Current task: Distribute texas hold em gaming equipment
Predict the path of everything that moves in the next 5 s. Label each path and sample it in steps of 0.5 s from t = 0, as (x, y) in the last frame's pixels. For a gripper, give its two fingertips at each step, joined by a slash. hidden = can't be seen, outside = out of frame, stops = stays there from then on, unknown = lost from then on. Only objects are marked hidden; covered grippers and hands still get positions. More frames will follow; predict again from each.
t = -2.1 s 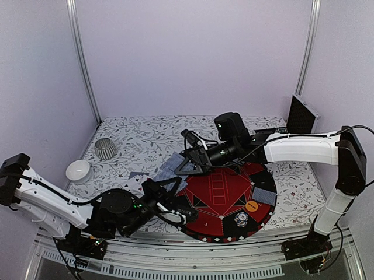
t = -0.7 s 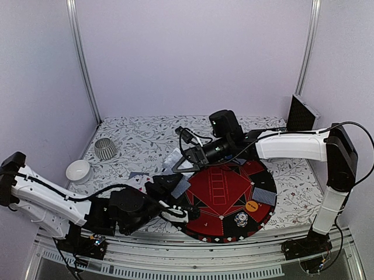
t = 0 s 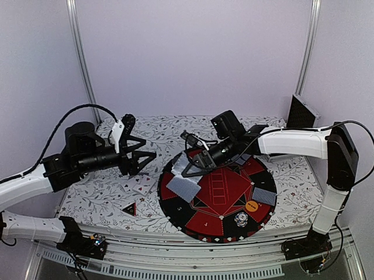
blue-backed playing card: (183, 188) (177, 193) (175, 190) (172, 184) (170, 178) (169, 175) (169, 172) (172, 178) (176, 180) (187, 196) (201, 210)
blue-backed playing card: (186, 169) (179, 171) (176, 171) (173, 167) (170, 162) (168, 157) (167, 154) (168, 158) (171, 162) (181, 178) (170, 170)
robot's left gripper: (147, 143)/(157, 156) (165, 167)/(167, 177) (171, 179)/(171, 180) (168, 176)/(168, 176) (165, 168)/(165, 168) (163, 163)/(163, 163) (163, 162)/(163, 162) (161, 158)/(163, 165) (165, 162)/(165, 162) (174, 178)/(174, 179) (166, 171)/(166, 171)
robot's right gripper: (183, 176)/(183, 176) (174, 181)/(174, 181) (173, 179)/(173, 179) (172, 181)/(173, 179) (179, 182)/(180, 176) (179, 170)/(180, 166) (174, 160)/(174, 159) (176, 165)/(176, 165) (179, 170)/(179, 169) (190, 189)/(190, 189) (205, 204)/(205, 204)

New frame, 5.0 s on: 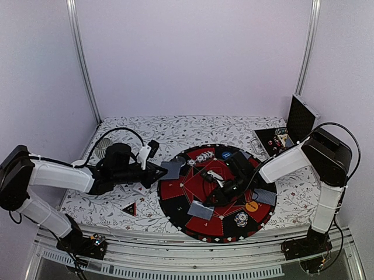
blue-backed playing card: (201, 211) (234, 148) (242, 154) (241, 154) (240, 157) stops
blue-backed playing card: (170, 170) (153, 152) (139, 151) (137, 152) (136, 152) (138, 151) (148, 153) (164, 153) (186, 151) (207, 150) (209, 152)
robot's left gripper: (166, 171)/(166, 171) (149, 153)/(149, 153) (136, 152)/(136, 152) (134, 155)/(134, 155) (133, 155)/(133, 155) (134, 152)/(134, 152) (144, 152)/(144, 152) (151, 156)/(151, 157) (144, 148)/(162, 153) (132, 175)/(151, 181) (131, 179)/(149, 186)
robot's right gripper: (205, 204)/(205, 204) (240, 143)/(240, 143) (251, 152)/(252, 153) (247, 152)/(247, 152) (246, 154)/(247, 159) (238, 128)/(249, 141) (167, 148)/(171, 137) (163, 153)/(163, 153) (206, 142)/(206, 141) (213, 150)/(213, 149) (215, 152)/(215, 151)

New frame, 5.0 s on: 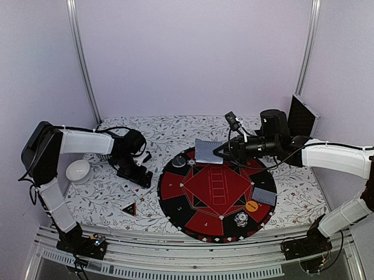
blue-backed playing card: (209, 152) (208, 155) (208, 155) (211, 155) (209, 166) (201, 188) (201, 208) (198, 215) (194, 211) (189, 212) (188, 208)
red-suit playing card: (143, 187) (143, 188) (146, 186) (156, 172) (173, 187) (182, 190) (187, 205) (189, 212) (189, 213) (189, 215) (188, 210)
robot's left gripper: (131, 179)/(149, 186) (134, 179)/(148, 187) (139, 188)/(147, 195) (148, 176)/(155, 181) (173, 185)/(175, 188) (183, 189)/(181, 191) (190, 203)/(188, 205) (189, 219)/(192, 216) (183, 209)/(188, 209) (180, 207)/(184, 209) (177, 192)/(184, 197)
robot's right gripper: (215, 152)/(215, 151) (214, 154)/(214, 153) (214, 154)/(214, 154) (216, 156)/(216, 155) (215, 164)/(215, 163) (203, 188)/(203, 187) (201, 201)/(201, 200) (205, 219)/(205, 218) (198, 209)/(198, 208) (194, 211)/(194, 211) (191, 207)/(196, 205)

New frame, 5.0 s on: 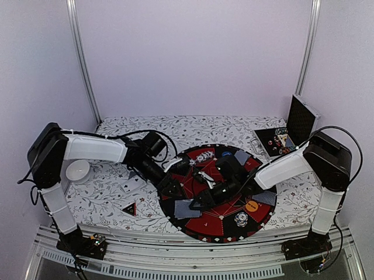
black-suit playing card: (134, 185) (134, 185) (134, 185) (134, 185) (135, 181) (153, 166) (161, 163) (169, 166) (179, 171) (186, 180) (190, 193)
robot's left gripper: (177, 192)/(184, 197) (133, 169)/(150, 177) (124, 180)/(139, 188) (130, 182)/(139, 188) (132, 181)/(139, 186) (152, 164)/(158, 172) (160, 161)/(165, 170) (159, 158)/(171, 178) (173, 168)/(175, 184) (181, 180)/(181, 180) (178, 205)/(178, 205)
robot's right gripper: (191, 207)/(196, 205) (192, 193)/(203, 188) (194, 192)/(205, 184) (195, 192)/(205, 184) (195, 191)/(205, 184) (179, 151)/(186, 152) (162, 156)/(166, 160) (167, 163)/(167, 164) (191, 175)/(191, 175) (193, 178)/(192, 171) (225, 158)/(232, 145)

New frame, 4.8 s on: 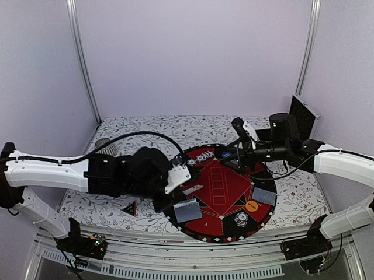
black-suit playing card: (190, 191) (189, 198) (188, 205) (188, 208) (188, 211) stops
black-suit playing card: hidden hidden (132, 184) (132, 184) (132, 184) (132, 184) (132, 184) (131, 184) (132, 184) (146, 178) (172, 168)
robot's left gripper: (183, 195)/(183, 195) (174, 203)/(174, 203) (179, 207)/(179, 207) (182, 210)/(182, 211) (183, 202)/(184, 223) (124, 155)/(143, 163) (119, 182)/(138, 188) (124, 184)/(140, 190) (129, 186)/(137, 189) (148, 174)/(154, 180) (169, 163)/(174, 174)
robot's right gripper: (220, 163)/(226, 149) (225, 159)/(233, 146) (224, 159)/(232, 147) (224, 159)/(231, 147) (224, 160)/(231, 147) (227, 158)/(233, 145) (227, 161)/(233, 149) (227, 161)/(232, 149) (227, 161)/(232, 149) (217, 149)/(223, 146) (183, 156)/(184, 155)

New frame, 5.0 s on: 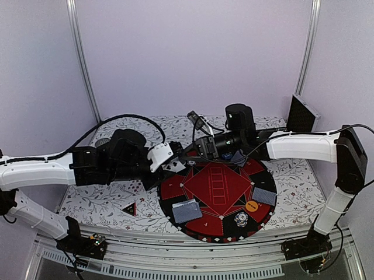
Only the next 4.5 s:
black-suit playing card: (174, 167) (174, 169) (174, 168) (176, 174) (189, 179) (189, 177) (189, 192) (189, 206) (189, 209) (189, 212)
robot's left gripper: (169, 163)/(175, 174) (170, 165)/(175, 176) (168, 163)/(173, 174) (167, 161)/(178, 185) (182, 174)/(184, 188) (183, 179)/(183, 180) (179, 209)/(179, 209) (181, 206)/(181, 206) (181, 208)/(183, 217) (182, 191)/(189, 216)
robot's right gripper: (180, 156)/(181, 155) (174, 162)/(175, 162) (172, 166)/(176, 166) (181, 166)/(181, 166) (195, 177)/(195, 176) (201, 181)/(200, 166) (223, 158)/(231, 144) stops

